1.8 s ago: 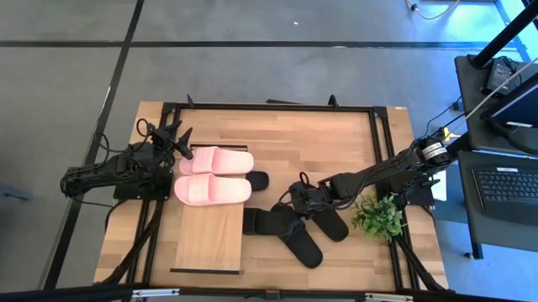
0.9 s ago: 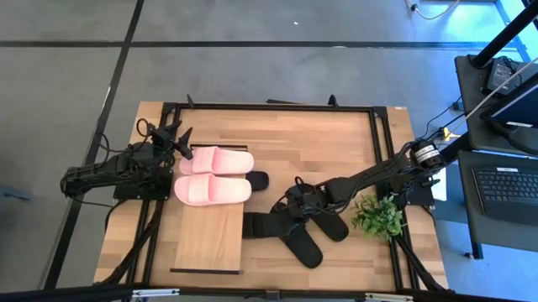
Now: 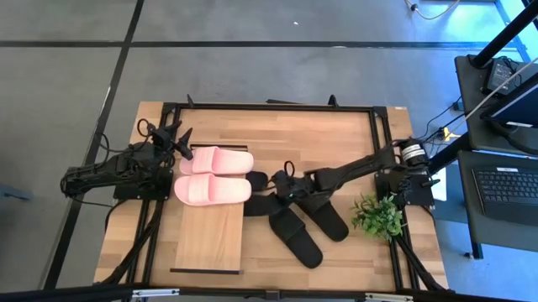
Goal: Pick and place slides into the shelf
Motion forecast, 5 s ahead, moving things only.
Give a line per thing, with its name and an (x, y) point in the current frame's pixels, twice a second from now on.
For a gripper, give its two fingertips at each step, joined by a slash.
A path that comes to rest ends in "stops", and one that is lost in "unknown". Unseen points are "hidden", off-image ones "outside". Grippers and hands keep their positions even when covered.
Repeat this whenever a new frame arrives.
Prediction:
robot's right gripper: (264, 204)/(266, 203) (262, 203)/(264, 202) (262, 201)/(267, 198) (262, 201)/(268, 198) (259, 199)/(265, 195) (267, 190)/(273, 185) (285, 191)/(289, 182) (305, 197)/(308, 188) (324, 203)/(325, 193) (306, 223)/(307, 213) (303, 230)/(303, 220)

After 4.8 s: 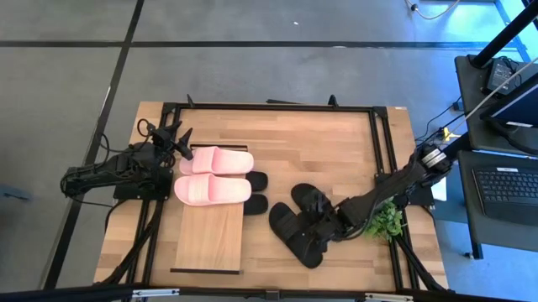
black slide sandal: (319, 212) (319, 212) (319, 212) (319, 211) (322, 211) (314, 214) (292, 224) (272, 232) (259, 235) stops
robot's right gripper: (303, 227)/(303, 217) (312, 228)/(312, 218) (325, 208)/(326, 198) (324, 200)/(325, 191) (323, 196)/(323, 194) (318, 194)/(318, 193) (284, 210)/(284, 209) (261, 222)/(261, 221) (248, 224)/(248, 223) (251, 223)/(251, 222) (251, 222)/(251, 218)

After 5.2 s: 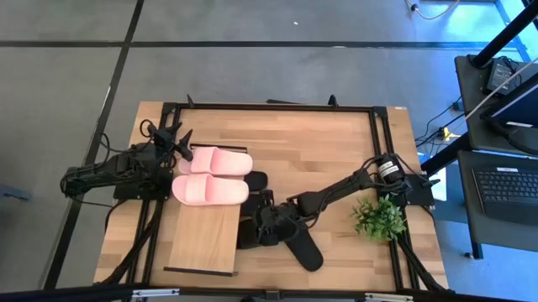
black slide sandal: (255, 232) (255, 232) (255, 232) (254, 232) (254, 232) (254, 236) (255, 239) (252, 239) (244, 235) (237, 231) (235, 232)
robot's right gripper: (251, 222)/(250, 217) (264, 221)/(263, 208) (290, 213)/(295, 202) (296, 226)/(305, 219) (284, 229)/(293, 226) (285, 228)/(292, 225) (285, 229)/(289, 227) (281, 226)/(282, 226) (278, 216)/(278, 216) (272, 216)/(272, 216) (269, 221)/(269, 221)

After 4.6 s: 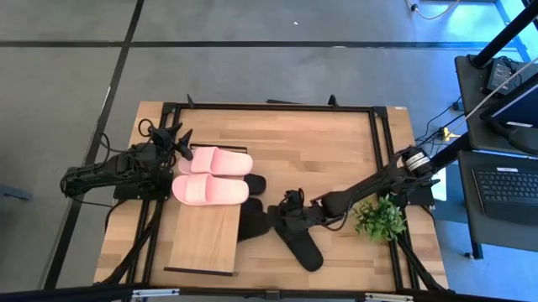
robot's right gripper: (268, 218)/(268, 218) (269, 221)/(269, 221) (266, 224)/(266, 224) (264, 227)/(267, 226) (261, 233)/(266, 228) (255, 235)/(254, 226) (258, 246)/(255, 237) (254, 251)/(252, 243) (248, 244)/(247, 238) (245, 238)/(245, 238) (242, 235)/(242, 234)

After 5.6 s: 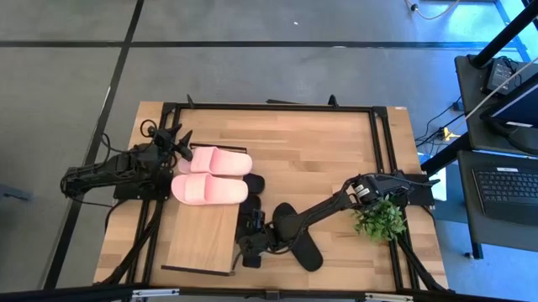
robot's right gripper: (241, 242)/(242, 232) (257, 244)/(258, 231) (281, 236)/(282, 223) (301, 231)/(303, 218) (312, 227)/(315, 216) (310, 232)/(312, 220) (305, 233)/(308, 221) (298, 237)/(301, 226) (295, 229)/(298, 218) (290, 227)/(292, 223) (296, 224)/(297, 223)

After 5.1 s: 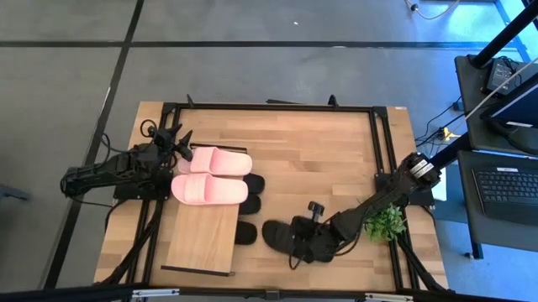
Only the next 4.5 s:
black slide sandal: (297, 241) (282, 251) (268, 262) (265, 258) (263, 258) (263, 258) (263, 257) (263, 257) (262, 257) (254, 257)
robot's right gripper: (295, 228)/(296, 228) (278, 242)/(278, 241) (262, 249)/(262, 248) (258, 245)/(258, 245) (258, 247)/(259, 241) (262, 247)/(262, 238) (307, 250)/(305, 242) (296, 254)/(295, 246) (303, 249)/(302, 241) (291, 255)/(290, 247)

